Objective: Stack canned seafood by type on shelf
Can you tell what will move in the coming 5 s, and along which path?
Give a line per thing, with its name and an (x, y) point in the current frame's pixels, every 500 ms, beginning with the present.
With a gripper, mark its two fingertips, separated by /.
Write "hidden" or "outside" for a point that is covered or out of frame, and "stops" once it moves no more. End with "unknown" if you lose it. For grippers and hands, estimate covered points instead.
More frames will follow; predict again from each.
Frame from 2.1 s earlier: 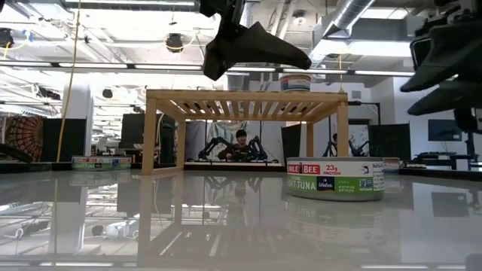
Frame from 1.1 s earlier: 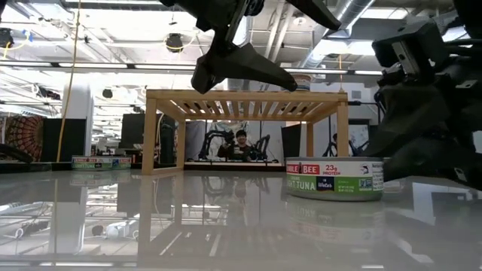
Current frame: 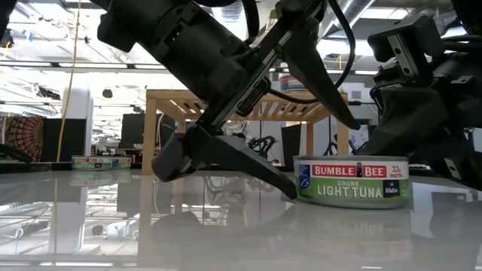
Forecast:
green Bumble Bee tuna can: (352, 181) (352, 165) (352, 156) (353, 159) (359, 159) (398, 53) hidden hidden (236, 55) (216, 60) (196, 65)
left gripper: (294, 196)/(358, 128) (291, 202)/(357, 131) (310, 185)/(368, 118) (311, 179)/(343, 123) (317, 178)/(351, 129) (362, 77)/(363, 21) outside outside (227, 63)/(228, 46) (208, 67)/(211, 52) (188, 72)/(193, 57)
right gripper: (354, 157)/(363, 166) (359, 155)/(368, 163) (363, 154)/(371, 162) (364, 146)/(374, 154) (385, 116)/(392, 148) (435, 108)/(450, 132) (419, 113)/(436, 134) (387, 120)/(403, 140) (362, 127)/(377, 145) stops

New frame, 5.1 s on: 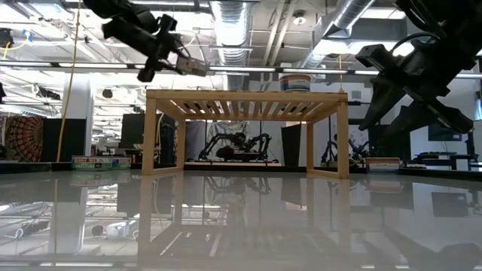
green Bumble Bee tuna can: (192, 66) (194, 77) (194, 83) (195, 84) (200, 82) (200, 81) (197, 84) stops
left gripper: (185, 73)/(189, 58) (186, 83)/(188, 69) (184, 88)/(188, 75) (185, 89)/(191, 76) (190, 88)/(198, 72) (190, 87)/(198, 70) (184, 87)/(192, 71) (172, 70)/(181, 51) (160, 46)/(172, 24) (105, 66)/(122, 43) outside
right gripper: (360, 128)/(376, 145) (358, 127)/(374, 143) (358, 126)/(374, 143) (358, 126)/(374, 143) (358, 126)/(374, 143) (357, 126)/(373, 143) (356, 126)/(372, 143) (357, 126)/(373, 143) (362, 117)/(373, 139) (385, 111)/(396, 129) (391, 108)/(401, 126)

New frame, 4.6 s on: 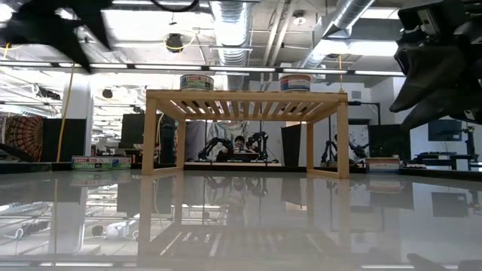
blue and pink salmon can: hidden hidden hidden (87, 169) (251, 171) stops
left gripper: (91, 72)/(110, 50) outside outside (115, 139)/(139, 137) (233, 99)/(261, 60) (178, 99)/(210, 66) (131, 120)/(164, 90) (155, 106)/(185, 73) (158, 106)/(188, 74) stops
right gripper: (391, 110)/(401, 127) (391, 108)/(401, 126) (391, 104)/(402, 122) (392, 99)/(403, 117) (396, 89)/(407, 110) (373, 93)/(386, 117) (348, 96)/(360, 123) (309, 100)/(322, 124) (292, 120)/(309, 142) (284, 134)/(300, 153) (281, 143)/(292, 155)

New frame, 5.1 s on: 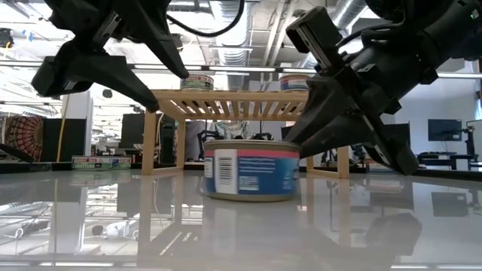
blue and pink salmon can: (252, 170) (258, 171) (261, 171) (265, 170) (265, 165) (264, 160) (285, 143) (313, 149) stops
left gripper: (157, 110)/(187, 77) (171, 131)/(210, 89) (196, 175)/(241, 126) (215, 189)/(258, 137) (218, 184)/(258, 131) (216, 172)/(259, 118) (222, 167)/(271, 102) (227, 166)/(285, 84) (219, 172)/(286, 81) (212, 180)/(279, 93) (197, 200)/(263, 131)
right gripper: (281, 145)/(290, 155) (282, 145)/(290, 155) (286, 144)/(293, 154) (291, 143)/(297, 153) (294, 141)/(300, 152) (296, 140)/(302, 151) (309, 156)/(316, 167) (309, 154)/(316, 163) (332, 122)/(339, 132) (335, 116)/(342, 126) (325, 97)/(332, 108)

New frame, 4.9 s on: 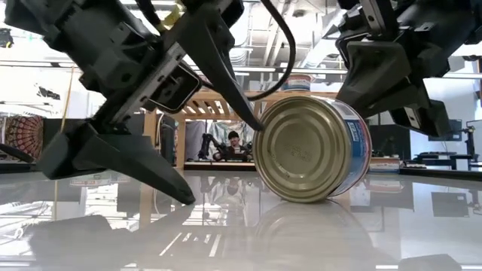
blue and pink salmon can: (312, 149) (319, 148) (324, 147) (254, 140) (294, 176) (295, 176) (295, 176) (295, 176) (295, 176) (295, 176) (291, 176)
left gripper: (193, 201)/(261, 129) (212, 194)/(271, 141) (213, 193)/(271, 144) (212, 196)/(271, 147) (182, 190)/(227, 162) (156, 172)/(186, 157) (149, 161)/(169, 142) (156, 154)/(169, 120) (187, 114)/(223, 55) (196, 106)/(250, 20) (190, 109)/(248, 25)
right gripper: (333, 108)/(340, 119) (293, 53)/(297, 62) (346, 105)/(354, 113) (258, 90)/(265, 97) (232, 94)/(239, 103) (278, 104)/(286, 110) outside outside outside (429, 101)/(435, 109) (393, 112)/(403, 126)

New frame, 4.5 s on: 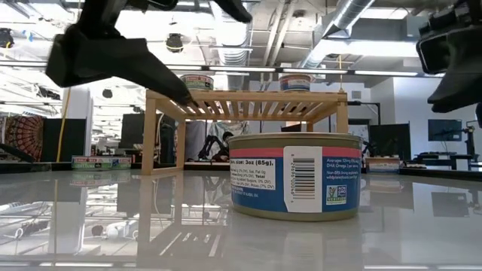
blue and pink salmon can: (295, 176) (291, 176) (287, 176) (282, 176) (277, 177) (280, 178) (285, 171) (292, 153) (298, 135) (293, 144) (297, 145)
left gripper: (196, 106)/(250, 20) (190, 109)/(248, 25) (184, 112)/(246, 29) (178, 115)/(244, 33) (177, 130)/(248, 42) (185, 174)/(265, 71) (209, 209)/(291, 96) (222, 204)/(291, 85) (236, 199)/(290, 74) (244, 185)/(276, 78) (248, 186)/(279, 78)
right gripper: (429, 101)/(435, 109) (393, 112)/(403, 126) (358, 124)/(372, 143) (322, 135)/(340, 160) (318, 136)/(330, 154) (320, 136)/(332, 153) (326, 136)/(337, 152) (334, 138)/(345, 153) (343, 139)/(352, 154) (343, 129)/(354, 147) (392, 58)/(404, 84)

